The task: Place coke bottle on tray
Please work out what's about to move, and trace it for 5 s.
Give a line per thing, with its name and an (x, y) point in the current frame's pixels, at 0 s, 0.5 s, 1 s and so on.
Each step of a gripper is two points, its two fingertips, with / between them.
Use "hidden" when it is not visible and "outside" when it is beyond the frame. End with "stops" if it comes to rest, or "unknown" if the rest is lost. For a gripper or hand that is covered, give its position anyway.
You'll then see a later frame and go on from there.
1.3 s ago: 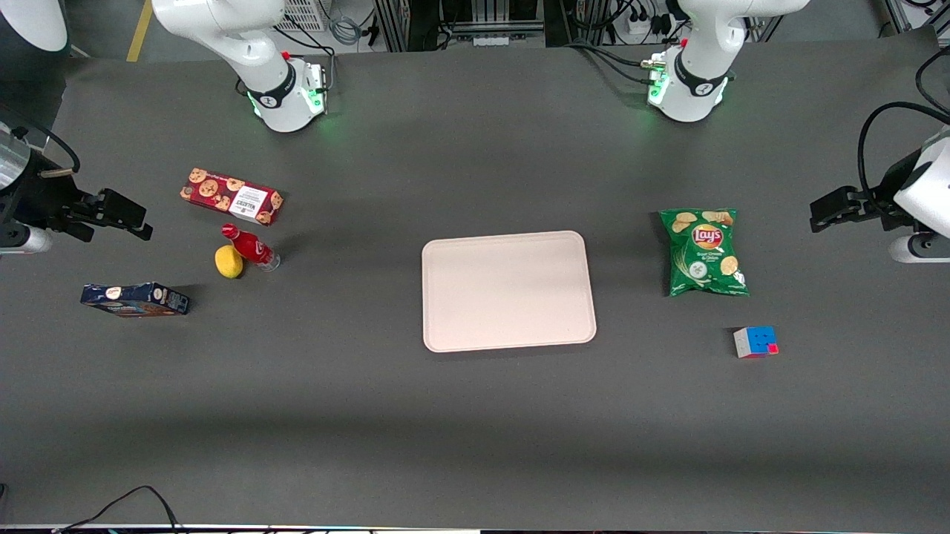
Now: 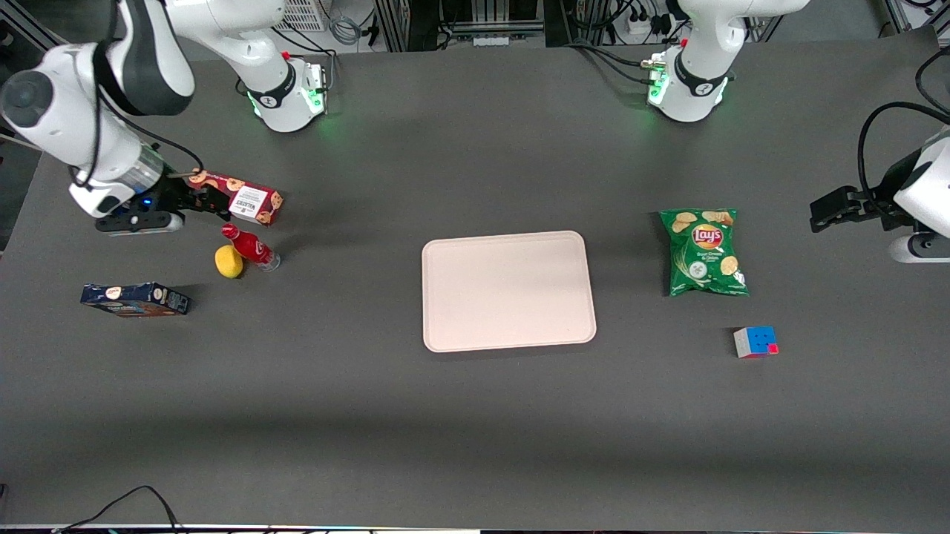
red coke bottle: (252, 248) (252, 248) (252, 248) (252, 248) (240, 243) (249, 238) (318, 243) (387, 249) (435, 277) (438, 286) (438, 286)
gripper: (186, 222)/(228, 218) (207, 226)/(247, 221) (214, 238)/(254, 233) (227, 239)/(247, 236) (224, 236)/(238, 234) (183, 217)/(201, 214) (238, 210)/(258, 208) (364, 232)/(383, 232) (423, 263)/(440, 264) (425, 277)/(441, 277) (422, 280)/(449, 282)

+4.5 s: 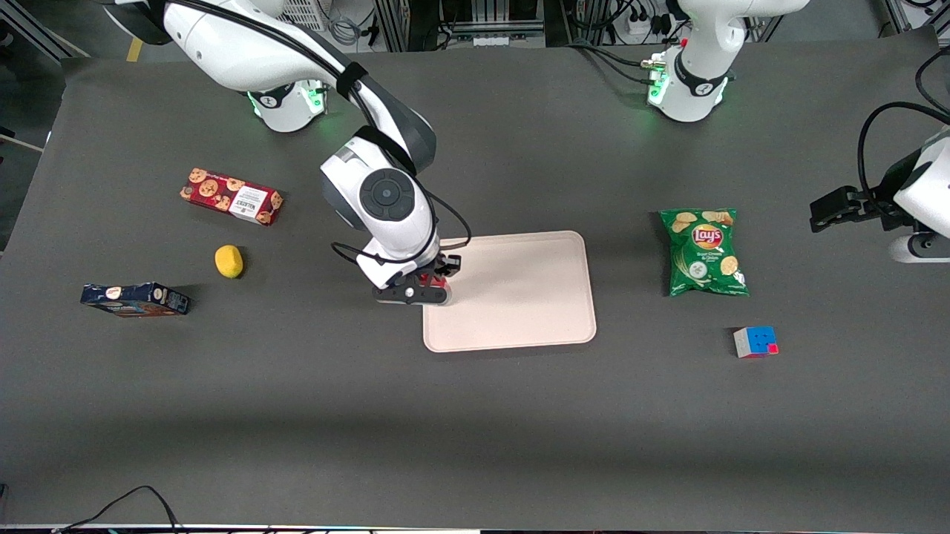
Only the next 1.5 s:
gripper: (425, 276)/(441, 277) (422, 280)/(448, 282) (383, 279)/(430, 286) (202, 264)/(253, 264)

